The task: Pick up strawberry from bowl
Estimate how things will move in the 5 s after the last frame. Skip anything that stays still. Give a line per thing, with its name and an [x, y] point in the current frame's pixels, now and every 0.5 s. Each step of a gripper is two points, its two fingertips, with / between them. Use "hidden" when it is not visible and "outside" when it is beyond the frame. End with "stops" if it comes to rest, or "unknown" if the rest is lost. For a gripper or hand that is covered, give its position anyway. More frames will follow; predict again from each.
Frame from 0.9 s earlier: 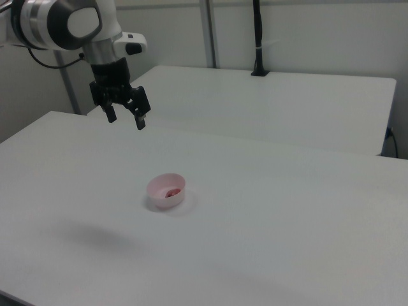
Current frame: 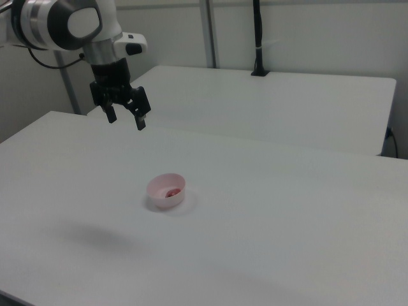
red strawberry: [173, 194] [173, 194] [173, 194] [173, 194] [166, 195] [165, 192] [170, 186] [194, 171] [206, 176] [214, 187] [223, 197]
gripper: [140, 128]/[114, 121] [160, 139]/[129, 141] [181, 164]/[151, 167] [179, 181]/[151, 185] [175, 192]/[151, 195] [170, 197]/[159, 199] [173, 185]/[162, 187] [197, 169]/[185, 171] [218, 184]/[206, 186] [228, 187]/[209, 189] [219, 156]/[192, 155]

